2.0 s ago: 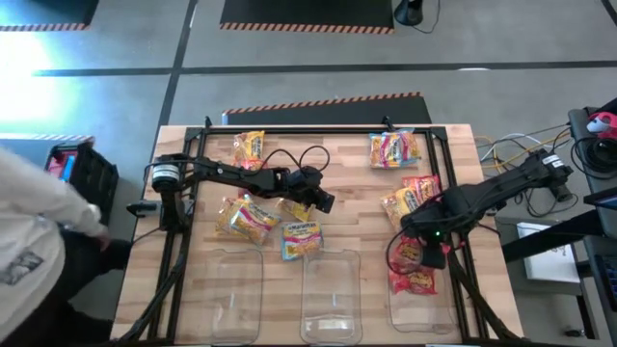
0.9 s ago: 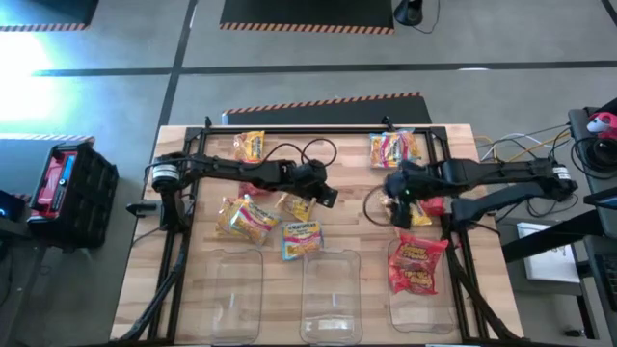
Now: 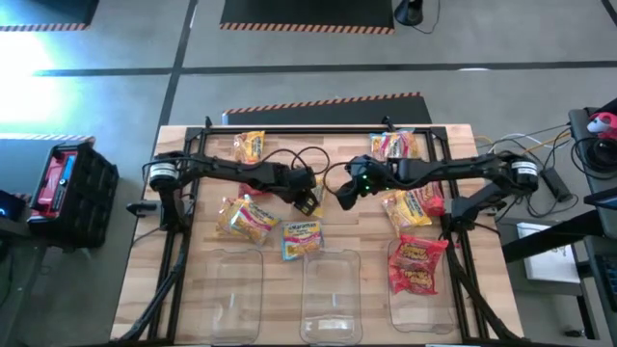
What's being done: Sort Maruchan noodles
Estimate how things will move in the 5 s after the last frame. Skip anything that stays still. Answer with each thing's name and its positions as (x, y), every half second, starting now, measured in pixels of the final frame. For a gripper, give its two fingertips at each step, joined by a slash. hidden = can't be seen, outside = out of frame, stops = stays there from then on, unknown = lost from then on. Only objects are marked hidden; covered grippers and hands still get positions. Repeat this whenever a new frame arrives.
robot's left gripper: (299, 198)/(304, 201) (300, 194)/(304, 197) (300, 195)/(305, 198) (301, 194)/(306, 196) (303, 194)/(308, 196) (303, 194)/(308, 196) (304, 194)/(309, 196) (306, 188)/(311, 190) (304, 194)/(309, 196) stops
robot's right gripper: (336, 193)/(344, 186) (333, 199)/(342, 194) (326, 193)/(334, 189) (327, 191)/(335, 190) (325, 187)/(332, 186) (321, 187)/(327, 186) (323, 186)/(326, 185) (323, 182)/(325, 182) (324, 184)/(326, 183) (323, 188)/(325, 187) (325, 193)/(330, 191)

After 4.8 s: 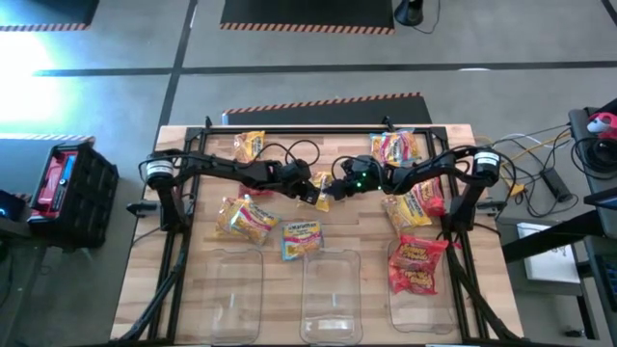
yellow noodle packet: (315, 191) (316, 190) (317, 189) (317, 189) (318, 188) (318, 188) (318, 189) (321, 191) (334, 209) (348, 236) (348, 236)
robot's left gripper: (303, 196)/(308, 197) (303, 196)/(308, 197) (303, 196)/(308, 198) (305, 195)/(310, 197) (305, 190)/(310, 192) (291, 189)/(296, 191) (293, 191)/(298, 192) (292, 192)/(297, 192) (295, 191)/(300, 192) (300, 193)/(304, 193) (306, 196)/(310, 197)
robot's right gripper: (323, 190)/(327, 189) (322, 190)/(328, 189) (318, 187)/(323, 187) (319, 187)/(322, 187) (320, 187)/(323, 187) (320, 185)/(323, 185) (320, 187)/(322, 186) (320, 184)/(321, 183) (338, 197)/(339, 195) (346, 211)/(346, 209) (360, 230)/(360, 227)

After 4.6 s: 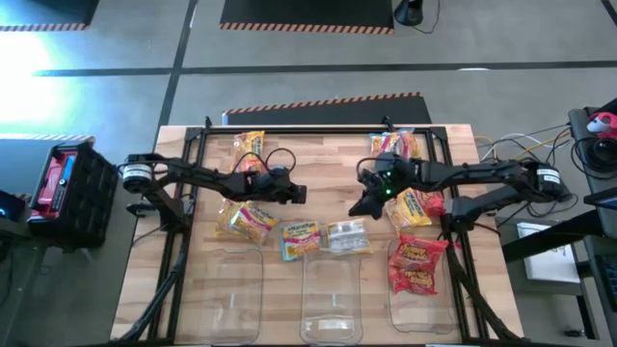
yellow noodle packet: (348, 236) (348, 236) (348, 236) (345, 223) (341, 200) (338, 187) stops
robot's left gripper: (300, 194)/(305, 194) (306, 197)/(310, 197) (305, 198)/(310, 198) (304, 198)/(309, 199) (303, 198)/(308, 199) (305, 196)/(309, 197) (316, 193)/(320, 193) (322, 192)/(326, 192) (320, 189)/(324, 189) (317, 187)/(326, 187) (327, 190)/(336, 190)
robot's right gripper: (349, 214)/(350, 212) (359, 233)/(360, 229) (349, 234)/(349, 230) (344, 232)/(345, 228) (338, 190)/(340, 185) (340, 181)/(342, 176) (349, 184)/(353, 180) (349, 188)/(353, 184) (352, 189)/(356, 186) stops

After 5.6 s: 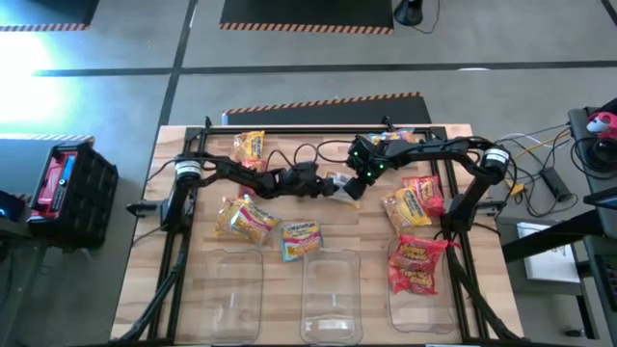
yellow noodle packet: (342, 189) (344, 193) (346, 196) (347, 200) (345, 203) (339, 196) (329, 184) (318, 173) (319, 188) (322, 210) (323, 225)
robot's left gripper: (333, 190)/(339, 189) (335, 195)/(339, 195) (336, 197)/(339, 198) (338, 195)/(340, 196) (336, 199)/(338, 200) (337, 201)/(339, 202) (326, 176)/(327, 178) (305, 167)/(304, 172) (304, 183)/(303, 187) (308, 211)/(307, 216) (309, 221)/(308, 227)
robot's right gripper: (352, 193)/(356, 189) (355, 192)/(357, 188) (362, 185)/(366, 179) (368, 196)/(372, 190) (365, 196)/(367, 190) (358, 192)/(360, 186) (360, 176)/(363, 171) (359, 176)/(363, 176) (353, 192)/(356, 192) (360, 211)/(360, 210) (359, 210)/(358, 208)

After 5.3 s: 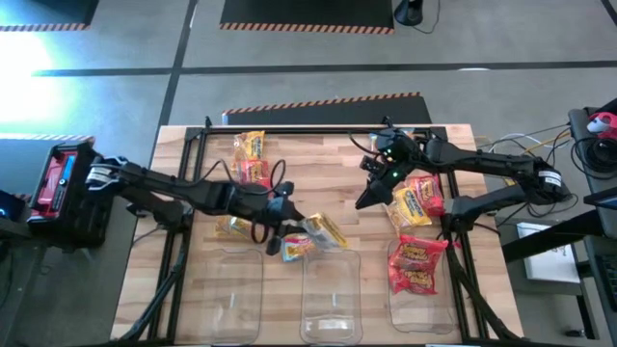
yellow noodle packet: (324, 232) (327, 245) (330, 255) (332, 260) (331, 276) (329, 279) (316, 273) (327, 264) (338, 254) stops
robot's left gripper: (310, 226)/(310, 231) (322, 241)/(322, 246) (322, 250)/(322, 255) (323, 252)/(323, 257) (325, 264)/(322, 268) (327, 268)/(323, 271) (316, 270)/(312, 270) (316, 275)/(313, 272) (332, 257)/(329, 253) (328, 256)/(325, 252) (323, 257)/(321, 253)

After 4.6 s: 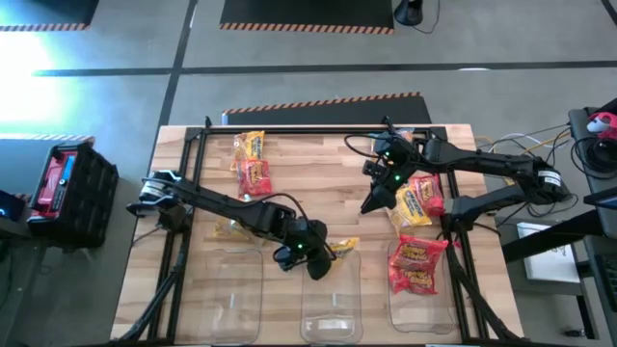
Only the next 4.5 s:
yellow noodle packet: (336, 254) (336, 254) (334, 269) (332, 284) stops
blue and yellow noodle packet: (302, 240) hidden hidden (302, 240) (302, 240) (302, 240) (302, 240) (306, 231) (313, 217) (321, 202)
robot's left gripper: (327, 256)/(325, 252) (324, 257)/(320, 252) (327, 256)/(319, 249) (328, 257)/(320, 251) (307, 246)/(295, 250) (292, 211)/(292, 224) (297, 226)/(302, 236) (294, 235)/(300, 243) (303, 206)/(308, 214) (315, 194)/(321, 200)
robot's right gripper: (362, 212)/(362, 208) (362, 212)/(362, 208) (362, 212)/(362, 208) (362, 212)/(362, 208) (362, 212)/(362, 208) (362, 212)/(362, 208) (362, 212)/(362, 208) (356, 197)/(358, 193) (348, 190)/(350, 186) (347, 189)/(350, 184)

